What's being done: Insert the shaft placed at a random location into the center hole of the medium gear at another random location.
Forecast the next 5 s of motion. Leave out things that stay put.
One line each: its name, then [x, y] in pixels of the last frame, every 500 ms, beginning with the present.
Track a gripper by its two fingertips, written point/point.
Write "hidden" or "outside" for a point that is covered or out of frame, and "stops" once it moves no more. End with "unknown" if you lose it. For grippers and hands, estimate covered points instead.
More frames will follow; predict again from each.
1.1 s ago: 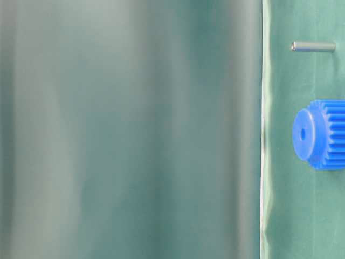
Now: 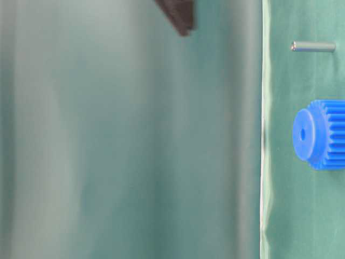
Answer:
silver metal shaft: [313, 47] [313, 47] [313, 47] [313, 47] [313, 47] [273, 44] [247, 48] [249, 69] [251, 98] [254, 127] [267, 137]
black robot gripper: [185, 35]/[191, 29] [245, 43]/[240, 39] [306, 51]/[288, 48] [301, 52]/[289, 50] [295, 53]/[290, 52] [255, 51]/[252, 50] [228, 55]/[226, 54] [229, 76]/[228, 75] [232, 105]/[230, 104] [234, 135]/[232, 132] [248, 146]/[246, 143]

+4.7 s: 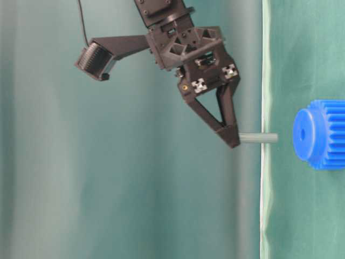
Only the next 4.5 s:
silver metal shaft: [255, 138] [274, 137] [292, 136] [309, 135] [316, 134] stops
black robot gripper: [235, 146]/[233, 144] [257, 146]/[255, 143] [276, 145]/[274, 142] [292, 144]/[289, 141] [300, 144]/[293, 139] [292, 147]/[281, 139] [252, 150]/[247, 144] [236, 133]/[234, 127] [219, 91]/[221, 87] [203, 50]/[208, 47]

